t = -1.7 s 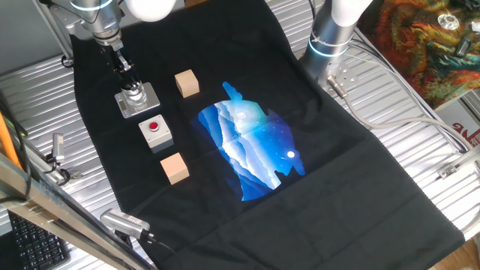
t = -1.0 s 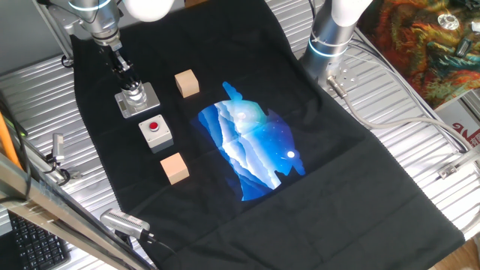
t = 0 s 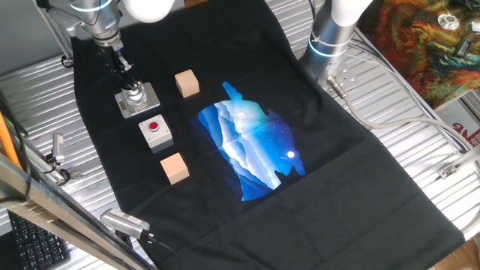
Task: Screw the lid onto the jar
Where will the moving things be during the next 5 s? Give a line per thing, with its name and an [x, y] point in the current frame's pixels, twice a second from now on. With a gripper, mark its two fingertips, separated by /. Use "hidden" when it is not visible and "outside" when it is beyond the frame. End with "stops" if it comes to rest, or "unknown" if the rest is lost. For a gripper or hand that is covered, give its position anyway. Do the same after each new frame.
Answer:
black two-finger gripper: [125, 80]/[137, 89] [120, 80]/[140, 87] [115, 83]/[142, 82] [114, 87]/[143, 77] [116, 90]/[143, 75] [116, 90]/[143, 74] [118, 90]/[143, 76] [121, 89]/[140, 79] stops

